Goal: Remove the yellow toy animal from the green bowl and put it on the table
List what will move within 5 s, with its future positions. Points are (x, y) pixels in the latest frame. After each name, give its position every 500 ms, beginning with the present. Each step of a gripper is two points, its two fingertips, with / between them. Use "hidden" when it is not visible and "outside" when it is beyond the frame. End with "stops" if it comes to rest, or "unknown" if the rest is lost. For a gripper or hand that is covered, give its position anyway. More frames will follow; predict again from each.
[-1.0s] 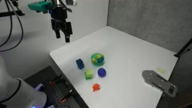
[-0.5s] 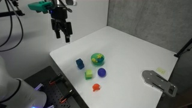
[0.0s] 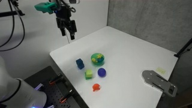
gripper: (72, 40)/(64, 36) (79, 37)/(72, 34) (88, 38)/(81, 35) (93, 43)/(87, 40) (96, 51)/(91, 47) (97, 54)/(92, 50) (96, 59)/(91, 55) (96, 60)/(92, 55) (97, 62)/(93, 57) (96, 62)/(93, 57) (95, 61)/(94, 59)

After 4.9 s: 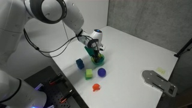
yellow toy animal: (95, 60) (96, 57) (100, 54) (106, 55) (110, 64) (112, 69) (112, 72) (113, 73) stops
gripper: (95, 61)/(94, 59) (97, 57)/(95, 55) (100, 53)/(99, 51) (107, 57)/(106, 55) (110, 66)/(109, 63) (110, 69)/(109, 66) (109, 70)/(108, 67) (110, 71)/(108, 63) (109, 65)/(106, 58) (107, 60)/(102, 53) (103, 50)/(97, 45)

